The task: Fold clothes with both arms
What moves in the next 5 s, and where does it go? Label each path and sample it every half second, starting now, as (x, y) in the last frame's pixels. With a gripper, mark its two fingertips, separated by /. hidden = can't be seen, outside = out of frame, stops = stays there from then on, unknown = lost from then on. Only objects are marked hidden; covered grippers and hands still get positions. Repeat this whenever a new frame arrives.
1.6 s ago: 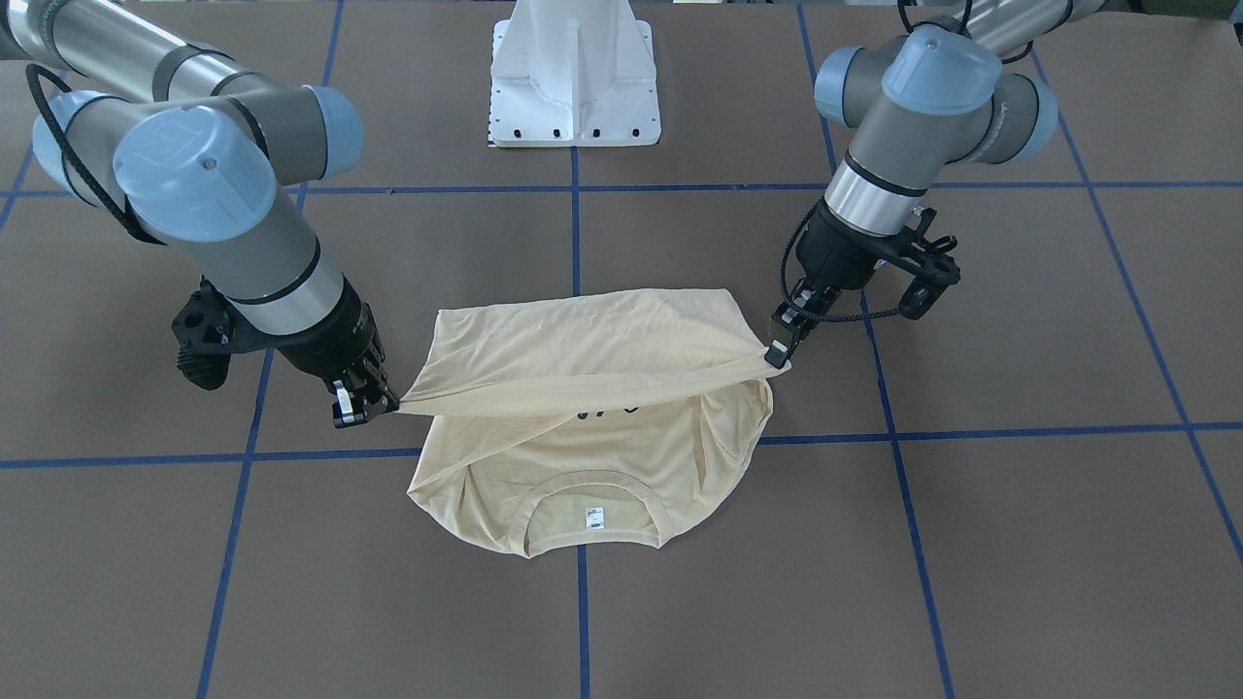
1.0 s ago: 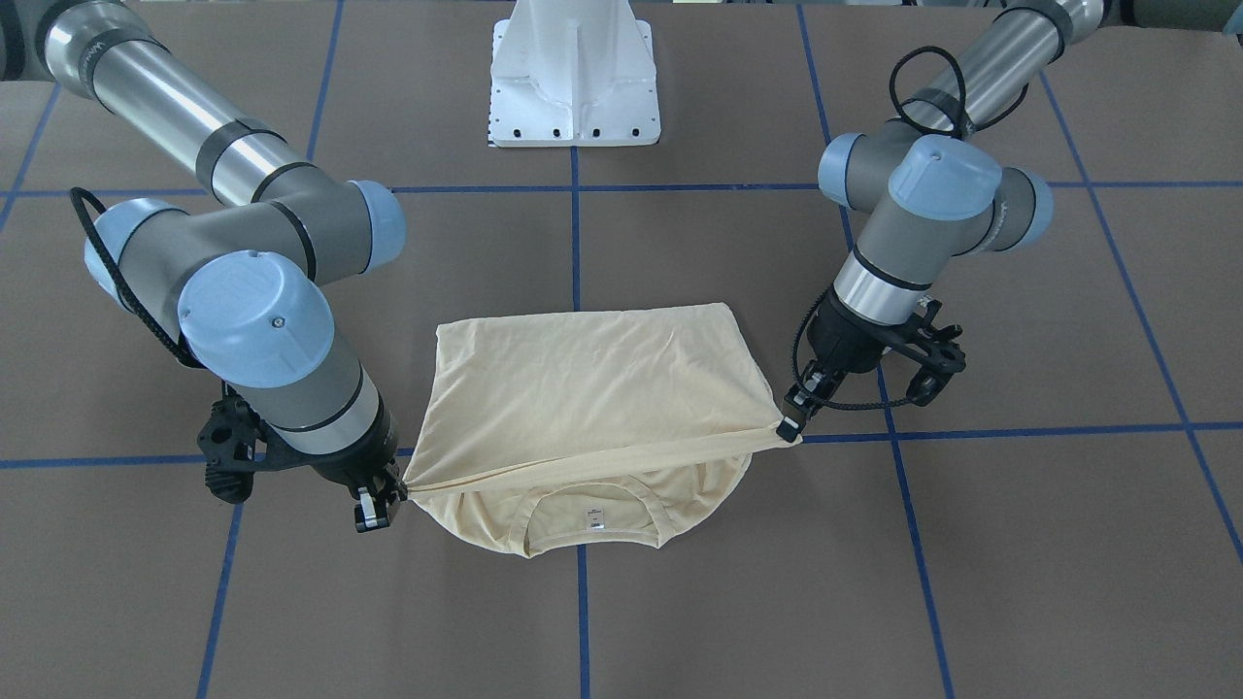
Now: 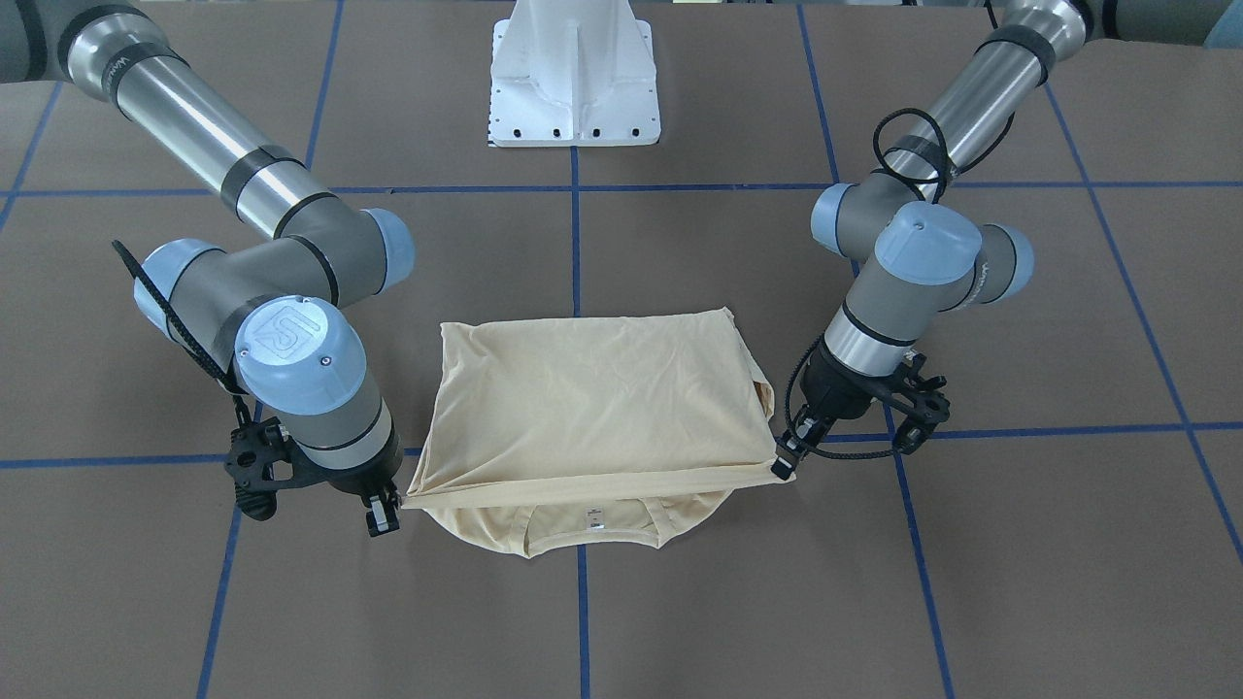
robot's left gripper: (780, 473)/(779, 473) (778, 477)/(776, 480) (774, 479)/(770, 484) (774, 478)/(768, 484) (771, 474)/(764, 481) (785, 468)/(778, 475) (797, 467)/(790, 473) (797, 466)/(790, 472) (801, 466)/(794, 472) (811, 470)/(805, 476) (816, 472)/(810, 478)
robot's right gripper: (392, 503)/(392, 503) (386, 507)/(386, 507) (395, 510)/(395, 510) (399, 520)/(396, 504) (417, 502)/(400, 447) (417, 386)/(393, 336) (440, 347)/(414, 302) (444, 345)/(421, 304) (451, 346)/(432, 314) (444, 334)/(443, 332) (439, 341)/(439, 341)

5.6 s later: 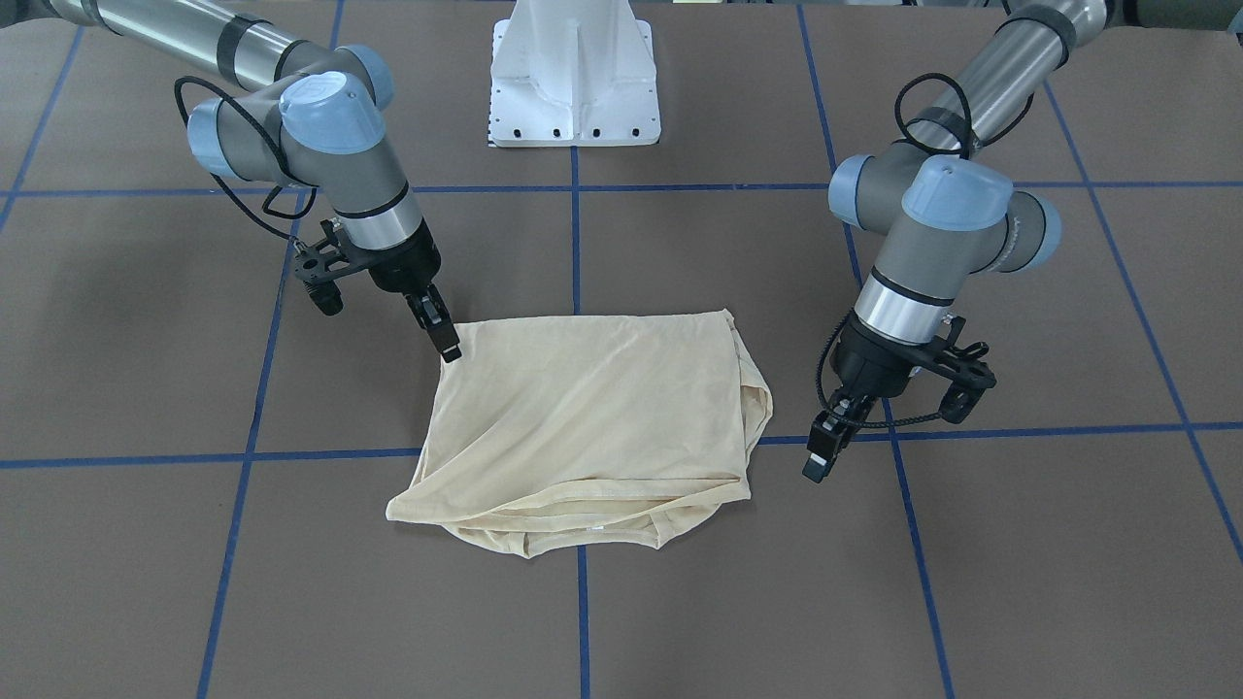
cream T-shirt: (588, 425) (588, 425) (588, 425) (588, 425) (588, 425) (588, 425) (588, 425) (588, 425) (588, 425) (570, 413) (551, 400)
robot's right gripper: (453, 359)/(440, 337) (451, 359)/(427, 321) (462, 349)/(439, 316) (451, 342)/(447, 336) (442, 336)/(442, 336) (439, 346)/(439, 346) (448, 363)/(434, 338) (453, 363)/(433, 330) (452, 361)/(437, 335) (447, 346)/(447, 345) (437, 334)/(436, 334)

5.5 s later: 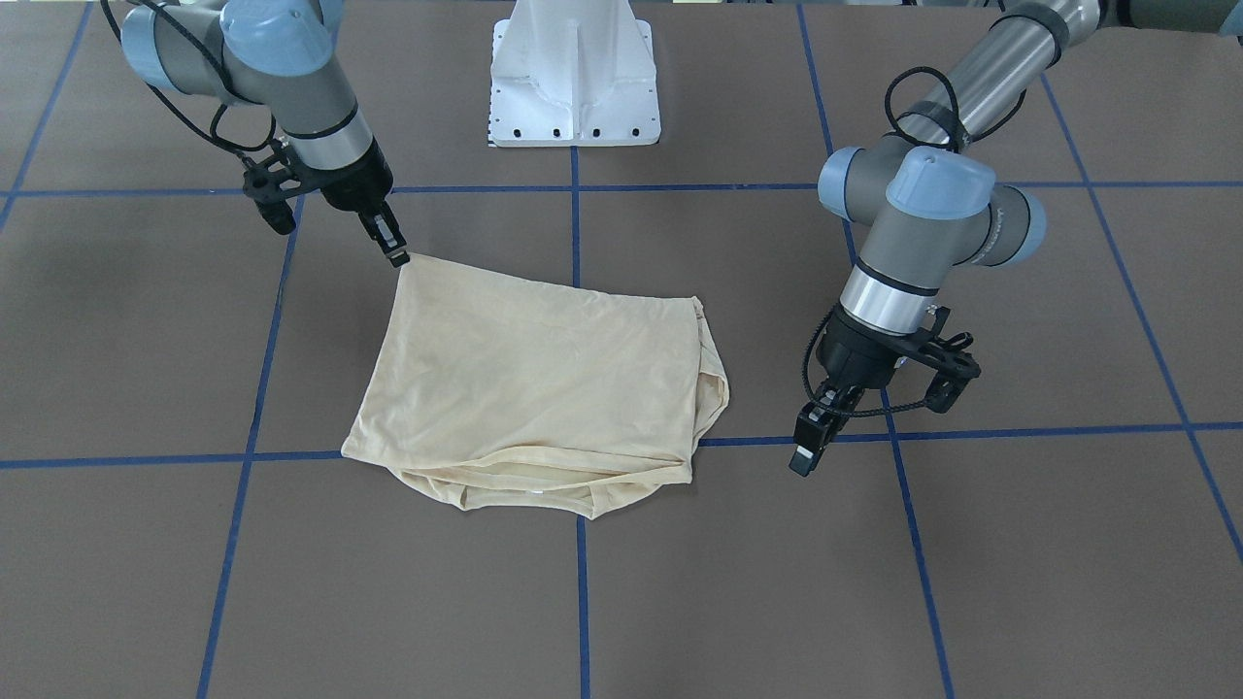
cream T-shirt: (534, 388) (475, 289) (467, 275) (468, 276) (468, 276) (468, 276) (468, 276) (468, 276) (468, 276) (487, 285) (507, 295)
robot's left gripper: (803, 466)/(797, 472) (774, 440)/(767, 445) (707, 367)/(699, 371) (669, 291)/(656, 296) (648, 247)/(628, 256) (640, 240)/(620, 249) (644, 257)/(624, 266) (648, 266)/(629, 275) (646, 264)/(627, 272) (643, 266)/(627, 273) (642, 279)/(641, 280)
robot's right gripper: (402, 259)/(401, 258) (405, 137)/(404, 136) (429, 117)/(402, 90) (413, 247)/(373, 207) (372, 387)/(337, 339) (367, 402)/(333, 352) (368, 404)/(334, 354) (367, 408)/(333, 358) stops

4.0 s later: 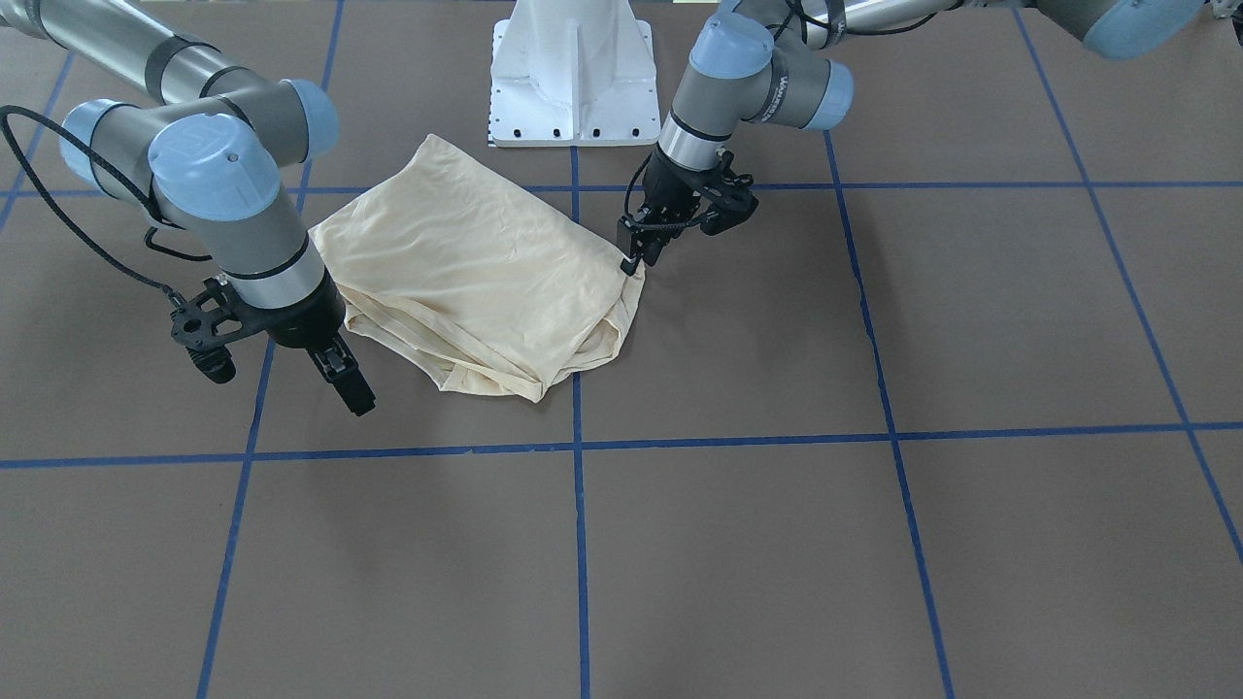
cream T-shirt: (468, 276) (488, 285) (507, 295) (531, 323) (561, 376) stops
robot's left gripper: (646, 264)/(627, 272) (643, 266)/(627, 273) (644, 282)/(643, 282) (668, 395)/(667, 395) (683, 502)/(677, 503) (713, 471)/(658, 479) (737, 438)/(680, 443) (738, 436)/(681, 440) (737, 435)/(681, 440) (736, 432)/(680, 438) (749, 414)/(695, 417)
robot's right gripper: (365, 409)/(332, 359) (364, 411)/(331, 361) (365, 414)/(332, 363) (367, 413)/(334, 362) (385, 410)/(350, 363) (461, 367)/(427, 327) (513, 307)/(483, 274) (490, 292)/(461, 258) (493, 279)/(464, 247) (484, 275)/(475, 266) (480, 268)/(479, 267)

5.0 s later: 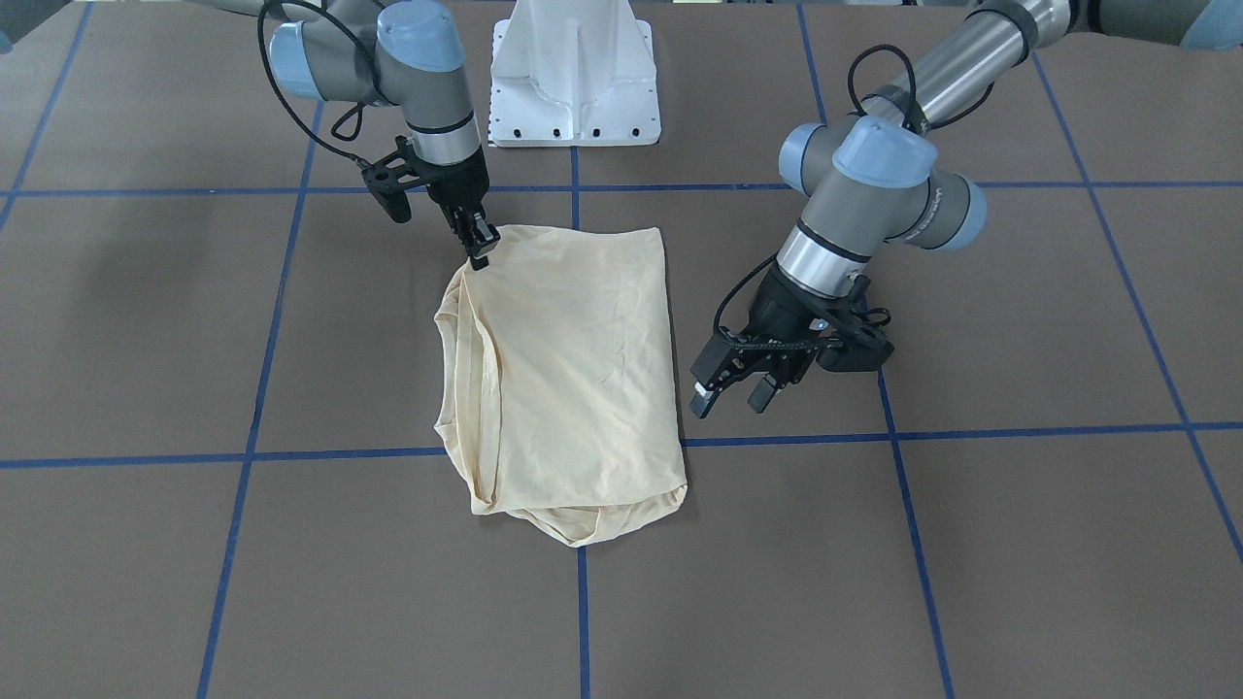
cream T-shirt: (561, 377) (557, 372) (554, 367) (554, 367) (554, 367) (554, 367) (554, 366) (551, 356) (546, 348) (547, 380) (552, 403)
robot's left gripper: (750, 410)/(696, 413) (734, 301)/(692, 303) (677, 234)/(644, 243) (653, 219)/(624, 231) (652, 223)/(626, 236) (649, 226)/(627, 238) (639, 234)/(633, 238) (630, 210)/(630, 210) (628, 198)/(628, 198) (640, 279)/(640, 280) (660, 393)/(659, 394)
robot's right gripper: (480, 268)/(479, 267) (466, 254)/(465, 253) (465, 249)/(464, 248) (466, 247)/(465, 245) (466, 247)/(465, 246) (466, 247)/(465, 246) (466, 247)/(465, 246) (467, 233)/(465, 232) (457, 233)/(457, 232) (453, 318)/(453, 316) (460, 398)/(460, 396)

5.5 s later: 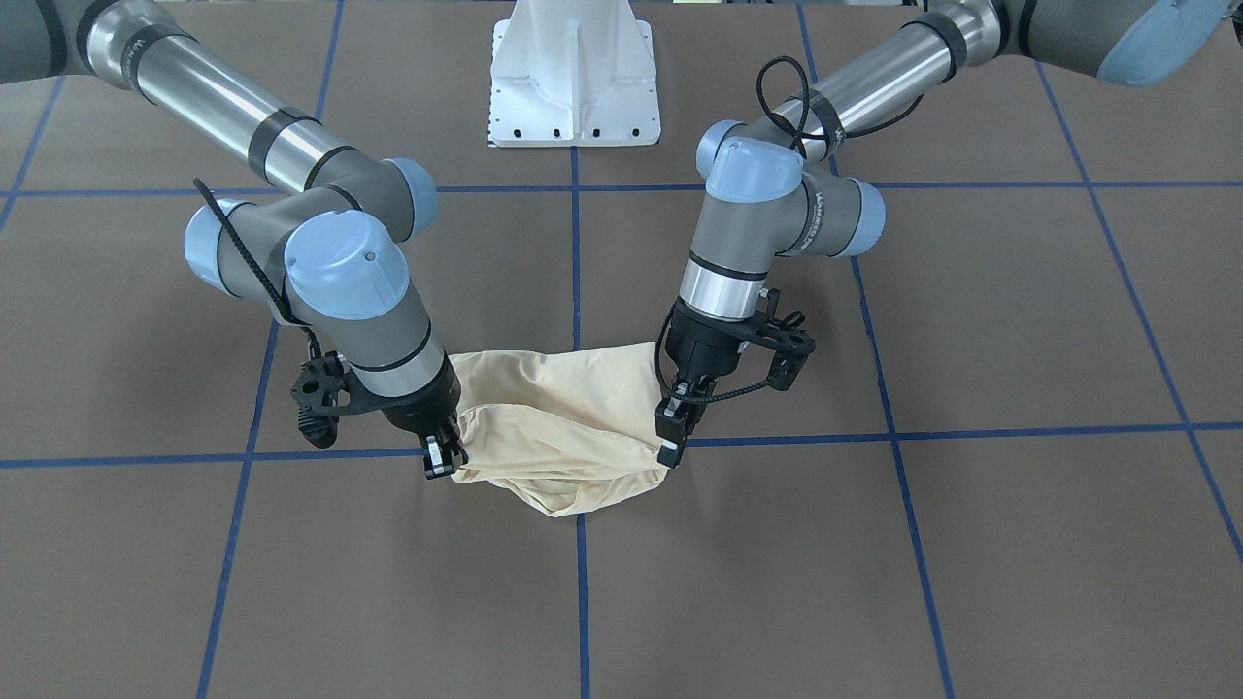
cream T-shirt: (557, 421) (553, 442) (548, 462) stops
robot's left gripper: (668, 462)/(667, 463) (693, 516)/(685, 524) (740, 527)/(706, 558) (786, 470)/(743, 488) (922, 387)/(867, 379) (1131, 324)/(1054, 299) outside/(1212, 268) outside outside outside outside
robot's right gripper: (459, 463)/(459, 461) (463, 523)/(458, 502) (447, 575)/(430, 503) (434, 545)/(406, 479) (211, 523)/(164, 477) outside outside outside outside outside outside

